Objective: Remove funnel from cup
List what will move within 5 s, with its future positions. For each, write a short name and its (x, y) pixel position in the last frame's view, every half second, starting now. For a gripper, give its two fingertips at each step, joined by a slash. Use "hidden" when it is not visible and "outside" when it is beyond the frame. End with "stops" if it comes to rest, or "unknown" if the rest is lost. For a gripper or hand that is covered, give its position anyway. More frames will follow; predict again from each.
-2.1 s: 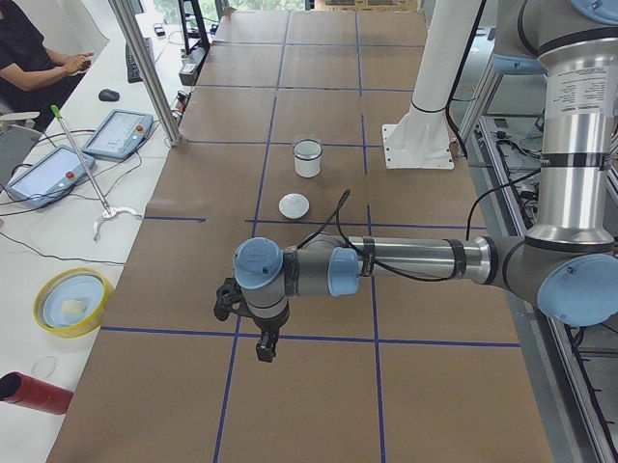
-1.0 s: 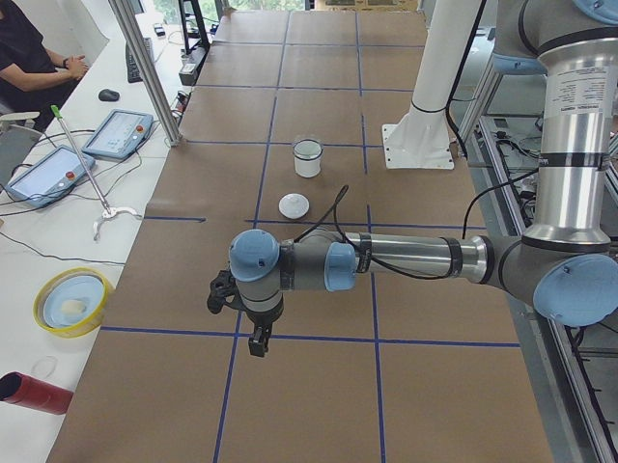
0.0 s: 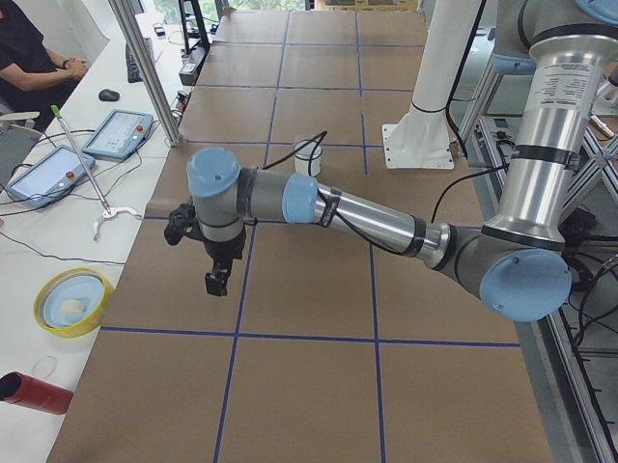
clear funnel: (307, 148) (307, 148) (307, 148) (307, 148) (307, 148) (307, 147) (308, 146) (308, 144) (304, 135) (269, 130) (235, 125)
robot's left gripper: (221, 282)/(235, 251) (244, 189)/(253, 165) (277, 155)/(284, 136) (291, 159)/(297, 142) (301, 165)/(306, 149) (303, 164)/(306, 155) (306, 158)/(306, 157) (305, 152)/(305, 151) (293, 137)/(293, 136) (270, 120)/(270, 119) (236, 137)/(237, 136)

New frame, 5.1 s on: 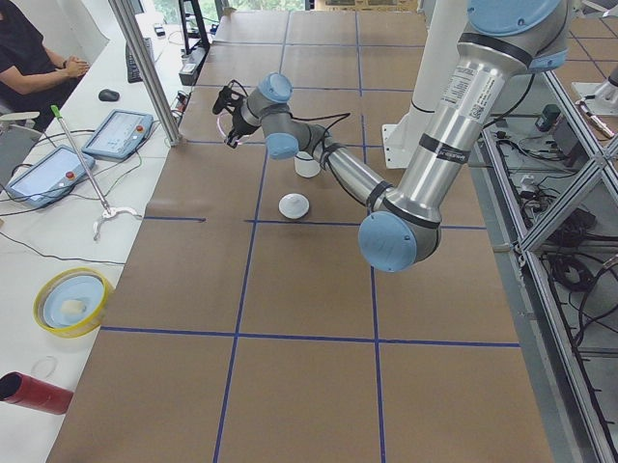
clear funnel: (227, 123) (231, 143) (234, 163) (236, 177) (234, 185) (233, 192) stops
robot's left gripper: (228, 143)/(228, 142) (214, 170)/(215, 169) (235, 187)/(235, 186) (237, 197)/(237, 197) (234, 204)/(234, 203) (232, 211)/(237, 194) (239, 205)/(247, 185) (260, 207)/(268, 186) (275, 195)/(281, 176) (277, 200)/(282, 182) (281, 208)/(285, 190)

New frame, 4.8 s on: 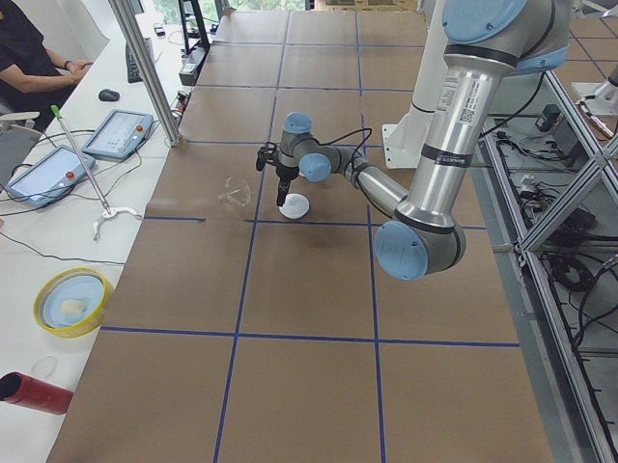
robot's left gripper: (280, 207)/(285, 189) (284, 210)/(288, 192) (287, 210)/(290, 193) (287, 209)/(290, 195) (288, 208)/(291, 195) (290, 208)/(293, 195) (291, 208)/(293, 196) (291, 208)/(293, 197) (291, 208)/(294, 197) (294, 206)/(296, 197) (294, 202)/(296, 195)

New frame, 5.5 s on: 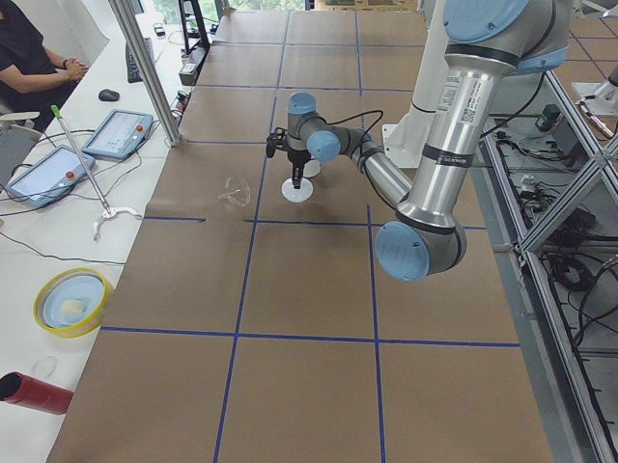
white round lid: (297, 190) (303, 147) (308, 138) (310, 139) (309, 145) stops
robot's left gripper: (299, 180)/(300, 173) (304, 146)/(305, 139) (312, 132)/(312, 126) (311, 140)/(311, 134) (310, 145)/(310, 139) (310, 146)/(310, 140) (310, 145)/(310, 139) (310, 145)/(310, 139) (310, 147)/(310, 139) (310, 148)/(310, 132) (311, 147)/(311, 130)

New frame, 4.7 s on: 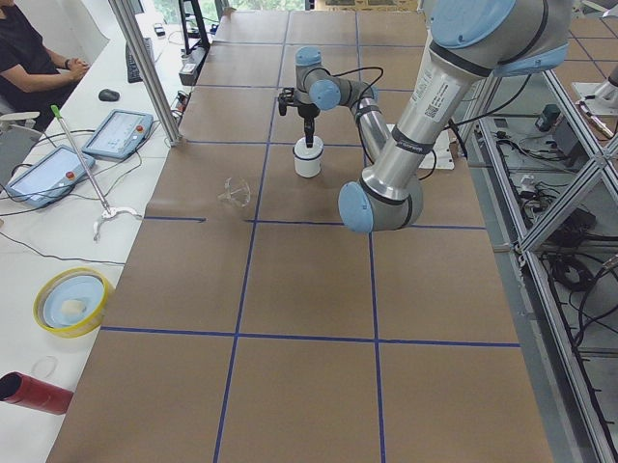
robot's left gripper: (310, 148)/(310, 132) (313, 146)/(313, 130) (316, 145)/(317, 128) (320, 144)/(320, 128) (319, 145)/(320, 128) (319, 146)/(320, 129) (321, 141)/(322, 124) (296, 141)/(299, 123) (261, 162)/(270, 145) (227, 215)/(242, 194) (235, 301)/(251, 272)

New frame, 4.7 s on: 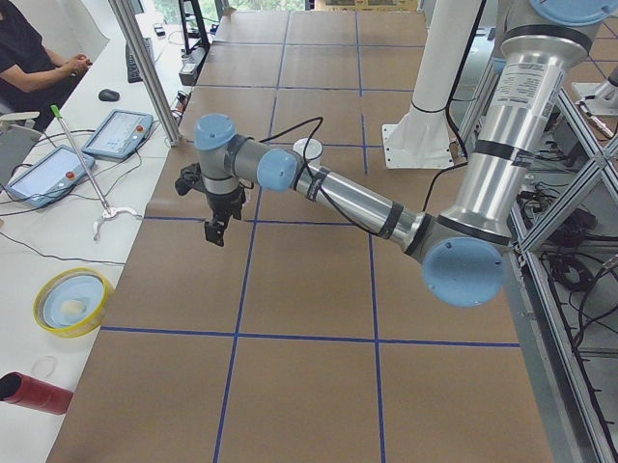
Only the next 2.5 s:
robot's left gripper: (221, 243)/(238, 220) (245, 326)/(260, 294) (252, 342)/(265, 309) (254, 343)/(266, 308) stops

